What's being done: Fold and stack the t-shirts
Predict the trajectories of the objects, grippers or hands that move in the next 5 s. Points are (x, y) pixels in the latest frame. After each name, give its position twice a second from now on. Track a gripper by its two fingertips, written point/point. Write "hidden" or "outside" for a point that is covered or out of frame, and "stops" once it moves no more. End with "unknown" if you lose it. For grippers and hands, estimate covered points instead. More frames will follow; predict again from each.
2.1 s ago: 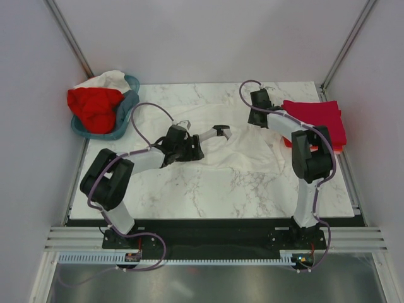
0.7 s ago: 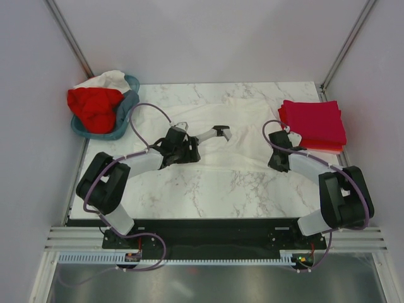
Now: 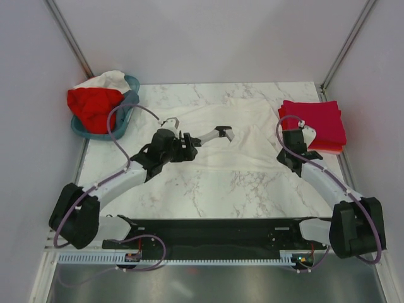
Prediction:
white t-shirt with robot print: (211, 137) (211, 137) (211, 137) (211, 138) (210, 146) stops
robot's left gripper: (180, 152)/(196, 151) (147, 167)/(151, 164) (143, 158)/(143, 158) (142, 160)/(142, 160) (140, 177)/(140, 177) (137, 169)/(141, 164) (192, 139)/(200, 135) (224, 135)/(230, 133) (229, 146)/(234, 145) stops
robot's right gripper: (282, 157)/(284, 158) (284, 170)/(284, 170) (279, 160)/(279, 160) (278, 163)/(278, 163) (284, 175)/(284, 175) (277, 156)/(279, 157) (258, 134)/(258, 134) (251, 136)/(251, 136) stops

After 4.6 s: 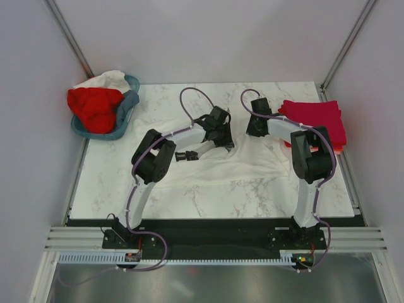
robot's left gripper: (233, 147)/(233, 147) (229, 146)/(229, 146) (222, 144)/(222, 144) (207, 142)/(217, 141) (166, 125)/(177, 120) (165, 124)/(176, 119) (160, 119)/(171, 115) (158, 118)/(168, 114) (149, 115)/(163, 107) (147, 115)/(161, 107) (144, 115)/(156, 110)
robot's right gripper: (250, 134)/(250, 134) (251, 134)/(251, 134) (251, 134)/(251, 134) (251, 134)/(251, 134) (248, 107)/(257, 111) (247, 99)/(256, 102) (250, 104)/(257, 106) (264, 110)/(272, 113) (259, 102)/(270, 105) (250, 106)/(262, 107) (255, 107)/(255, 107)

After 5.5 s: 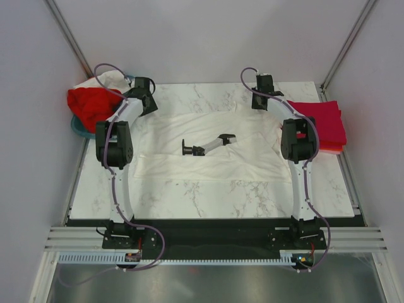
white t-shirt with robot print: (213, 145) (213, 145) (213, 145) (213, 146) (213, 147) (213, 148) (213, 150) (213, 154) (213, 157) stops
robot's left gripper: (145, 114)/(153, 110) (148, 112)/(155, 109) (151, 114)/(151, 114) (149, 115)/(149, 115) (148, 112)/(148, 112) (147, 115)/(147, 115) (144, 120)/(144, 120) (142, 126)/(142, 126) (142, 144)/(142, 144) (144, 137)/(156, 132) (156, 136)/(163, 132)
robot's right gripper: (257, 107)/(257, 107) (258, 107)/(258, 107) (258, 107)/(258, 107) (259, 105)/(259, 105) (262, 106)/(262, 106) (264, 110)/(264, 110) (267, 118)/(267, 118) (270, 129)/(270, 129) (268, 148)/(270, 149) (262, 137)/(272, 141) (245, 137)/(254, 140)

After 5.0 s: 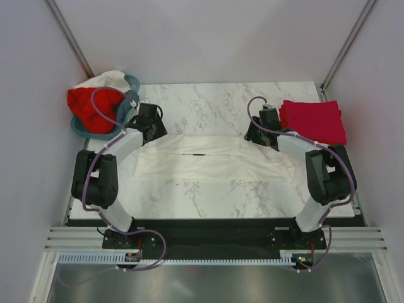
robot's left gripper: (157, 135)/(164, 132) (146, 142)/(152, 137) (145, 142)/(151, 137) (157, 126)/(167, 122) (207, 135)/(219, 136) (227, 143)/(238, 147) (238, 151)/(248, 157) (239, 158)/(246, 162) (238, 175)/(239, 177) (237, 180)/(242, 186) (244, 161)/(252, 167)
robot's right gripper: (246, 137)/(255, 140) (246, 143)/(246, 143) (245, 161)/(252, 162) (253, 137)/(264, 141) (254, 142)/(265, 145) (259, 150)/(261, 150) (264, 149)/(265, 149) (267, 147)/(270, 148) (262, 145)/(271, 149) (256, 149)/(266, 152) (265, 150)/(275, 155)

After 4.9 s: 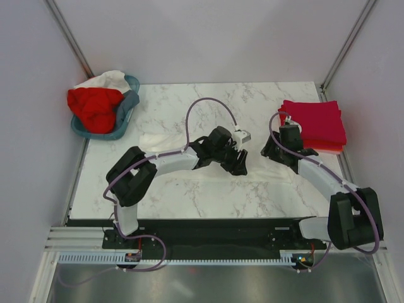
robot's left gripper: (240, 167)/(247, 173) (245, 161)/(254, 165) (250, 165)/(258, 169) (252, 179)/(258, 183) (248, 194)/(253, 201) (219, 151)/(227, 154) (188, 137)/(198, 136) (188, 145)/(196, 143) (188, 143)/(195, 141) (164, 145)/(171, 141) (165, 149)/(171, 145)
robot's right gripper: (262, 152)/(272, 156) (276, 144)/(286, 150) (279, 144)/(289, 151) (280, 146)/(290, 152) (281, 148)/(291, 154) (262, 161)/(266, 164) (227, 143)/(227, 143) (211, 155)/(211, 155) (209, 154)/(209, 154) (187, 149)/(187, 149) (182, 161)/(182, 161)

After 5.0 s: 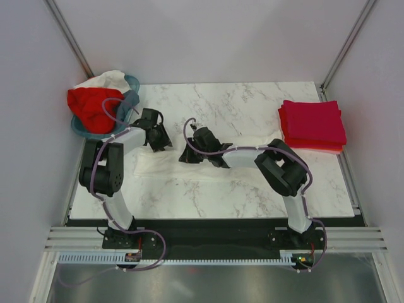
white t-shirt with robot print: (212, 158) (212, 158) (209, 160) (208, 161) (208, 161) (208, 161) (208, 161) (209, 159) (209, 157) (218, 150) (220, 152)
robot's left gripper: (165, 149)/(171, 145) (160, 157)/(167, 153) (154, 143)/(161, 138) (155, 157)/(159, 153) (152, 161)/(152, 161) (146, 156)/(146, 156) (149, 143)/(149, 143) (154, 153)/(154, 153) (166, 163)/(166, 163) (184, 183)/(184, 183) (200, 204)/(200, 204)
robot's right gripper: (181, 159)/(181, 159) (180, 147)/(180, 147) (178, 158)/(178, 158) (176, 161)/(176, 161) (185, 159)/(185, 159) (232, 146)/(232, 146) (259, 160)/(259, 160) (261, 162)/(261, 162) (258, 142)/(258, 142) (248, 115)/(248, 115) (233, 106)/(233, 106)

